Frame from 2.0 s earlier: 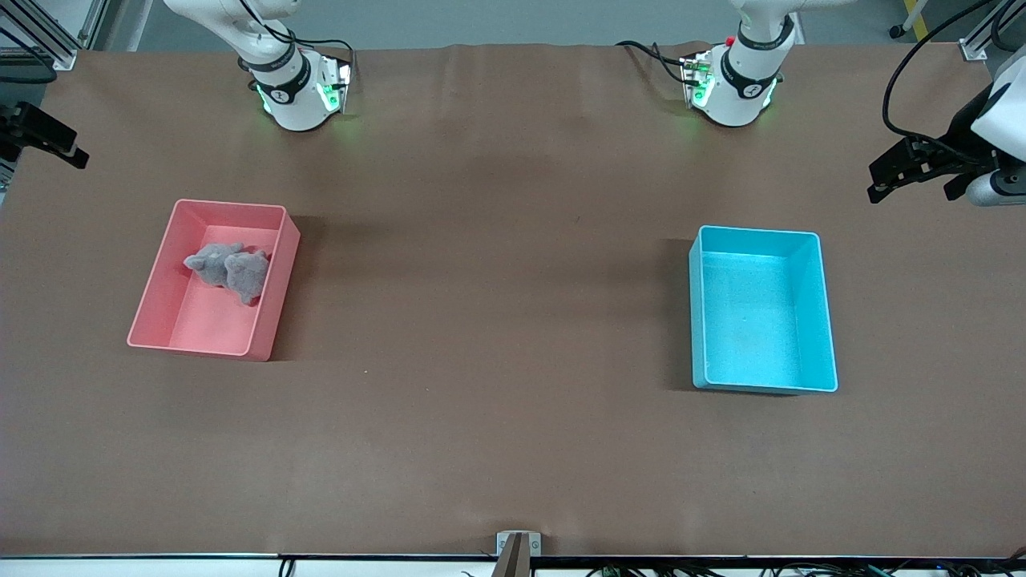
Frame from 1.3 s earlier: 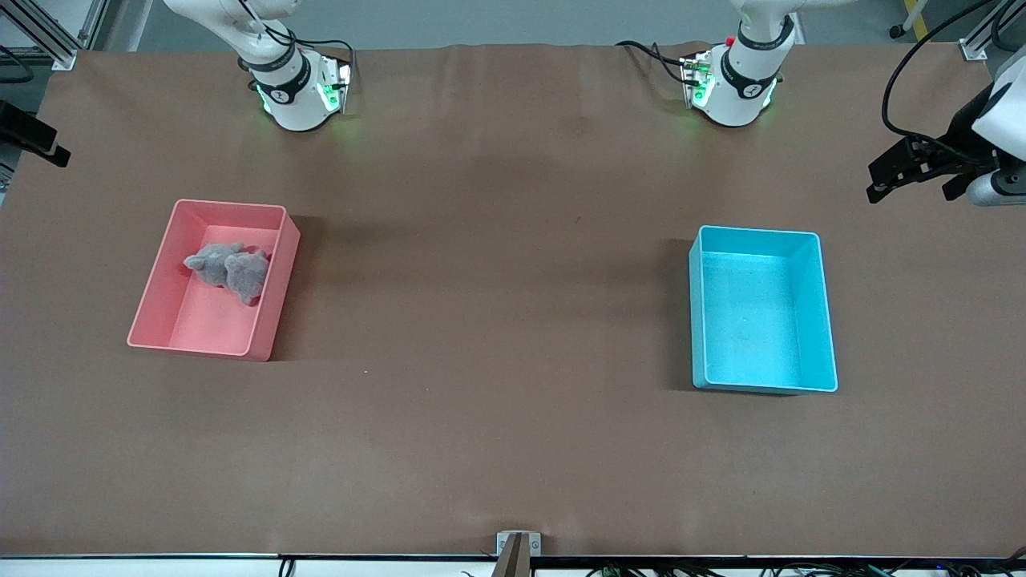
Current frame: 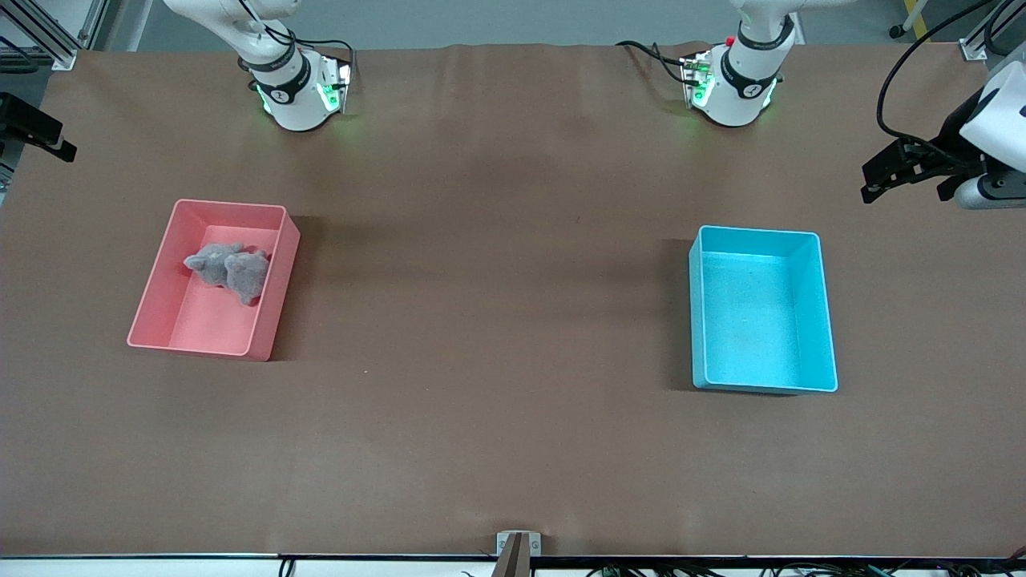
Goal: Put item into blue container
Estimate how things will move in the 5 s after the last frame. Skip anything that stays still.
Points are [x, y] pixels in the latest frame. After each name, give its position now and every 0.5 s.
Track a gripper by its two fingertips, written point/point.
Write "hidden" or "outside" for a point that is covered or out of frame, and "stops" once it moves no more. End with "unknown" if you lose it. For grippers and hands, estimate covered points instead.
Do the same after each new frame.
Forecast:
gray plush toy: [245, 274] [245, 274] [245, 274] [245, 274] [245, 274] [245, 274] [245, 274] [244, 275] [234, 275] [280, 276] [362, 283]
robot's left gripper: [867, 198]/[937, 195] [860, 200]/[929, 198] [861, 200]/[930, 198] [860, 201]/[929, 199] [850, 204]/[918, 203] [846, 207]/[914, 206] [843, 207]/[912, 207] [841, 207]/[909, 207] [837, 213]/[904, 212] [826, 233]/[887, 226] [797, 255]/[850, 241]
robot's right gripper: [5, 153]/[72, 156] outside/[65, 146] [1, 141]/[69, 144] [47, 212]/[105, 218] [125, 245]/[170, 259] [205, 259]/[241, 274] [226, 264]/[261, 279] [239, 265]/[259, 274] [237, 267]/[245, 270] [226, 265]/[233, 270] [397, 271]/[403, 277]

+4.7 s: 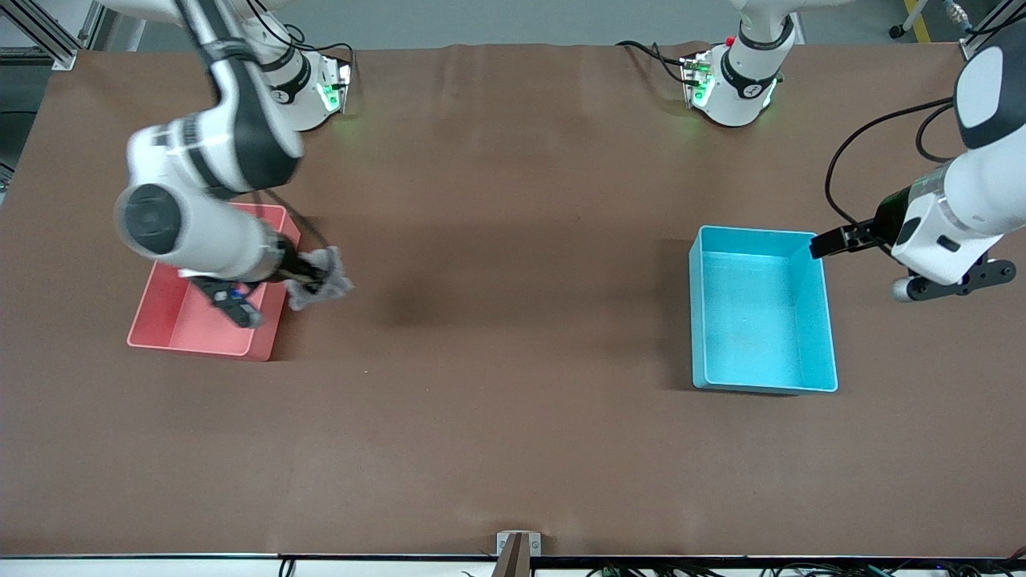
gray plush toy: [319, 277] [405, 288] [478, 297] [478, 297] [478, 297] [478, 297] [475, 301] [499, 313] [573, 328] [701, 335] [774, 329]
gray plush toy: hidden hidden [216, 263] [216, 263] [216, 263] [216, 263] [218, 264] [223, 265] [215, 266] [237, 268] [343, 280]
robot's left gripper: [815, 252]/[871, 240] [770, 252]/[818, 236] [663, 274]/[704, 248] [595, 286]/[626, 252] [509, 300]/[529, 263] [468, 301]/[484, 268] [466, 312]/[478, 285] [475, 310]/[484, 297] [553, 319]/[560, 311] [716, 331]/[726, 324] [781, 323]/[788, 319]
robot's right gripper: [313, 268]/[320, 273] [453, 274]/[458, 280] [478, 282]/[485, 292] [445, 280]/[471, 312] [297, 281]/[337, 307] [174, 272]/[216, 286] [183, 259]/[220, 269] [196, 256]/[228, 265] [211, 258]/[222, 261] [197, 265]/[204, 268] [352, 271]/[358, 275]

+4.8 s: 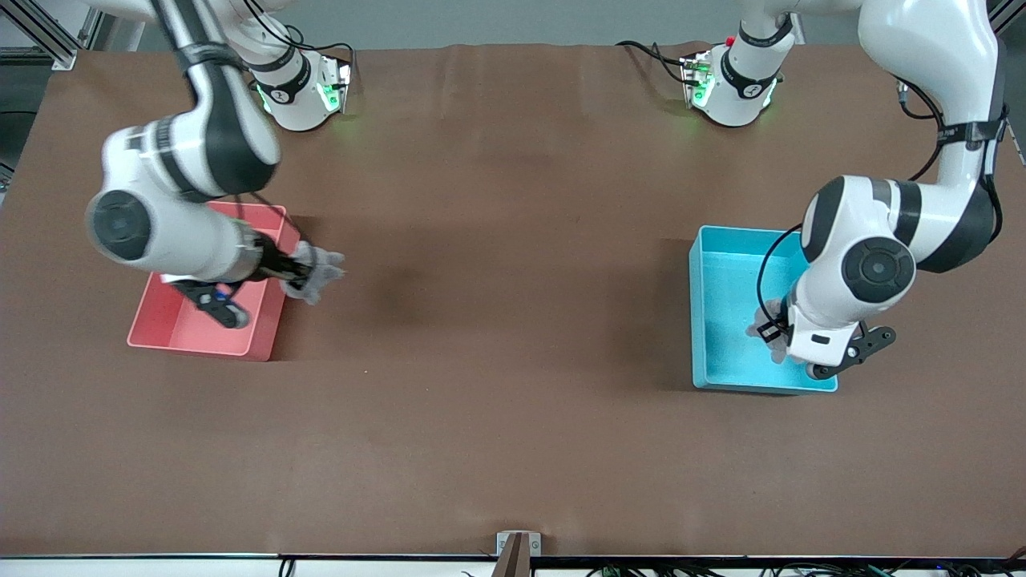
gray plush toy: [313, 272] [397, 293] [481, 312] [495, 309] [495, 309] [495, 309] [494, 309] [511, 313] [605, 316] [732, 317] [746, 315]
robot's left gripper: [778, 327]/[787, 322] [774, 329]/[792, 318] [728, 341]/[768, 314] [605, 336]/[638, 304] [531, 345]/[548, 306] [486, 321]/[499, 283] [480, 316]/[491, 286] [486, 317]/[492, 302] [590, 308]/[596, 300] [742, 308]/[750, 301] [750, 303]/[759, 296]
robot's right gripper: [299, 265]/[305, 269] [431, 282]/[435, 287] [477, 303]/[480, 308] [490, 294]/[498, 306] [460, 298]/[489, 329] [312, 302]/[357, 324] [168, 294]/[221, 303] [79, 266]/[134, 274] [57, 264]/[116, 272] [71, 255]/[130, 262] [63, 249]/[123, 255]

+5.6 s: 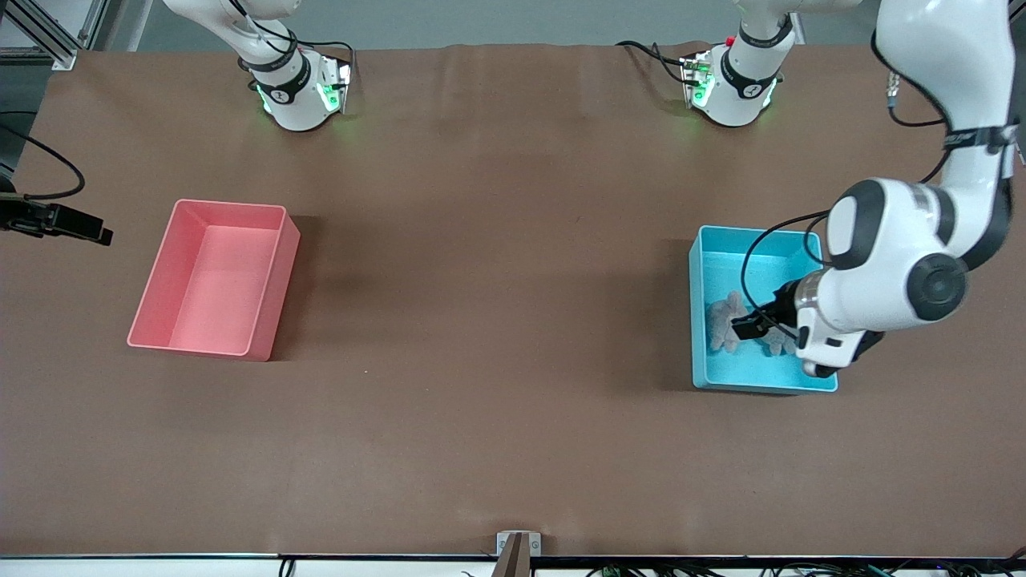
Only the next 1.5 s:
robot's left gripper: [738, 324]/[776, 297] [808, 301]/[861, 276] [875, 219]/[945, 206] [878, 187]/[950, 181]
robot's right gripper: [47, 231]/[108, 238] [21, 183]/[85, 189] [7, 160]/[73, 166] [10, 150]/[76, 155]

